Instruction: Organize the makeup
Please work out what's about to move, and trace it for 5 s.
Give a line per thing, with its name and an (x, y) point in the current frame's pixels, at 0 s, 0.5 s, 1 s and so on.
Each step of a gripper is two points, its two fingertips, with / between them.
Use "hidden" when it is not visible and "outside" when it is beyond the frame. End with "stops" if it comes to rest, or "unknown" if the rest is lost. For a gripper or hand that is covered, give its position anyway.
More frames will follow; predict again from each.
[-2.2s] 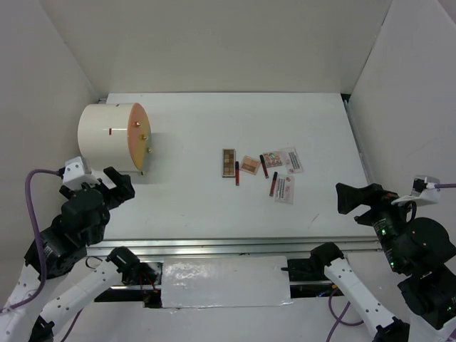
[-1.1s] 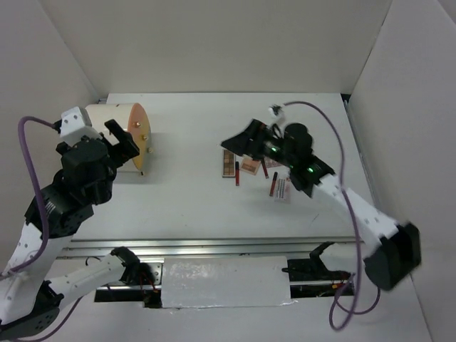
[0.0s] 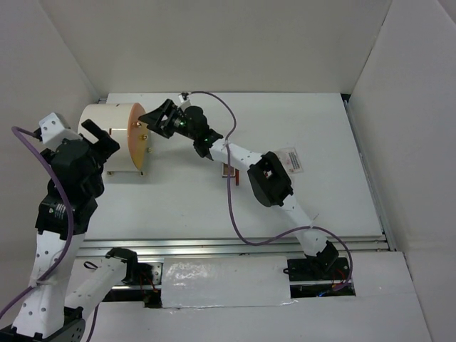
orange drawer: (131, 127) (131, 127) (131, 127) (131, 127) (132, 127) (136, 127) (146, 128) stops
robot's left gripper: (79, 149)/(105, 131) (79, 149)/(105, 130) (79, 148)/(105, 129) (79, 148)/(105, 130) (80, 148)/(106, 129) (80, 148)/(106, 129) (80, 148)/(106, 129) (81, 147)/(107, 129) (84, 147)/(110, 129) (86, 159)/(112, 142) (90, 171)/(116, 155)
robot's right gripper: (139, 118)/(148, 126) (139, 122)/(145, 129) (136, 117)/(142, 124) (136, 122)/(140, 127) (138, 123)/(140, 126) (148, 122)/(150, 125) (163, 120)/(165, 123) (167, 118)/(174, 129) (215, 114)/(225, 125) (272, 139)/(295, 146) (251, 171)/(268, 173)

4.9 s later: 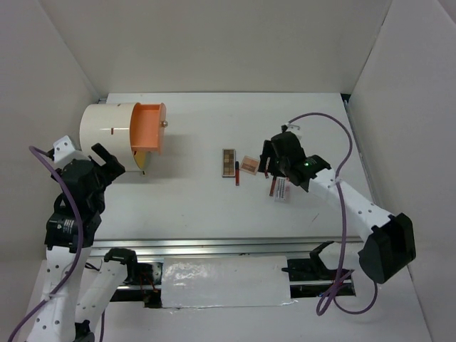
red lip gloss with black cap: (237, 173) (237, 173) (237, 173) (237, 173) (226, 165) (187, 139) (146, 124) (142, 130) (142, 133) (151, 133) hidden
robot's right gripper: (261, 164)/(281, 168) (236, 178)/(249, 178) (231, 175)/(243, 176) (235, 178)/(241, 178) (240, 179)/(243, 179) (172, 134)/(175, 134) (143, 131)/(146, 132) (136, 120)/(148, 125) (199, 124)/(216, 127) (268, 179)/(282, 183) (263, 186)/(275, 189)

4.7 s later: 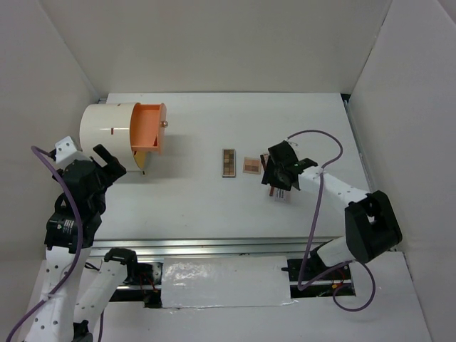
red lip gloss with black cap: (274, 184) (274, 184) (272, 183) (219, 157) (165, 130) (145, 121) (149, 127) (153, 132) stops
robot's right gripper: (265, 181)/(279, 185) (263, 187)/(274, 190) (267, 188)/(272, 190) (264, 184)/(267, 185) (159, 134)/(162, 134) (138, 124)/(144, 126) (150, 118)/(164, 121) (240, 153)/(255, 153) (258, 169)/(271, 170) (262, 173)/(272, 174) (263, 173)/(271, 174)

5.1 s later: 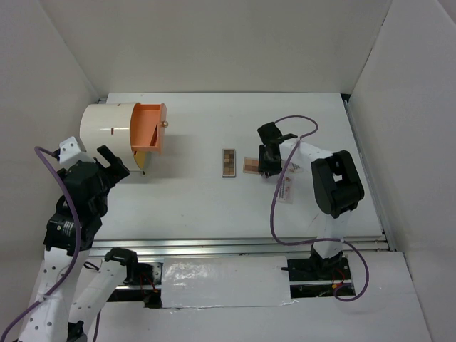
red lip gloss with black cap: (155, 135) (155, 135) (155, 135) (155, 135) (155, 135) (155, 135) (155, 135) (155, 135) (155, 135) (151, 134) (144, 133)
red lip gloss with black cap: (265, 166) (264, 164) (236, 150) (189, 127) (154, 114) (145, 121) (141, 126) (147, 127) (154, 128) (149, 128) (143, 128)
robot's left gripper: (93, 172)/(119, 157) (92, 173)/(119, 158) (92, 173)/(118, 158) (89, 173)/(116, 158) (79, 181)/(104, 161) (80, 180)/(105, 161) (80, 179)/(105, 160) (82, 130)/(109, 111) (78, 118)/(102, 100) (85, 124)/(106, 106) (86, 129)/(105, 110)
robot's right gripper: (263, 173)/(271, 174) (264, 174)/(269, 175) (265, 174)/(268, 175) (231, 151)/(234, 151) (150, 124)/(152, 125) (138, 119)/(144, 122) (153, 121)/(155, 122) (176, 120)/(176, 120) (162, 129)/(162, 129) (158, 124)/(158, 124) (153, 127)/(154, 127)

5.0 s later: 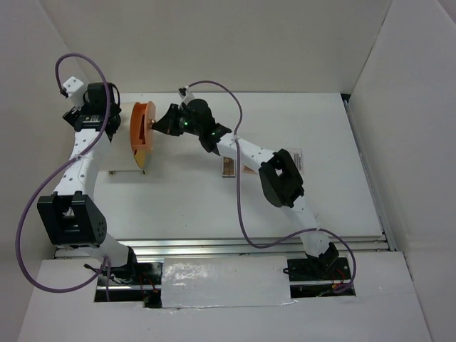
yellow drawer: (140, 138) (140, 138) (140, 138) (140, 138) (140, 138) (140, 138) (140, 137) (140, 137) (141, 137) (148, 137) (157, 137)
robot's left gripper: (86, 129)/(105, 110) (86, 130)/(104, 111) (86, 131)/(104, 111) (87, 132)/(104, 112) (87, 133)/(104, 113) (88, 133)/(105, 112) (91, 133)/(107, 112) (91, 133)/(108, 112) (93, 134)/(108, 112) (95, 133)/(111, 112) (96, 134)/(112, 112)
robot's right gripper: (153, 127)/(153, 127) (146, 127)/(147, 128) (138, 130)/(140, 130) (150, 141)/(153, 143) (146, 122)/(152, 124) (149, 132)/(154, 136) (144, 128)/(149, 131) (145, 134)/(148, 137) (147, 135)/(149, 137) (161, 134)/(163, 136) (175, 135)/(177, 137)

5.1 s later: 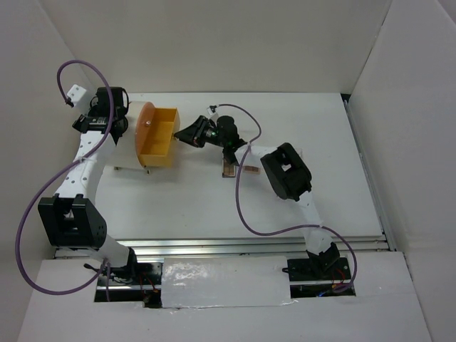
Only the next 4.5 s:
clear false eyelash pack: (284, 189) (284, 189) (284, 189) (284, 189) (284, 189) (284, 189) (278, 186) (255, 180) (203, 174) (183, 170)
robot's left gripper: (96, 134)/(112, 112) (97, 134)/(112, 112) (96, 124)/(114, 104) (93, 98)/(123, 83) (104, 167)/(133, 157) (112, 165)/(140, 156) (112, 164)/(141, 156) (132, 161)/(158, 155) (172, 164)/(189, 159) (179, 165)/(184, 163)
robot's right gripper: (177, 134)/(179, 137) (180, 135)/(184, 141) (197, 124)/(209, 132) (261, 145)/(285, 154) (279, 180)/(302, 188) (271, 192)/(294, 199) (274, 193)/(289, 198) (247, 187)/(264, 186) (203, 187)/(217, 182) (178, 183)/(193, 178)

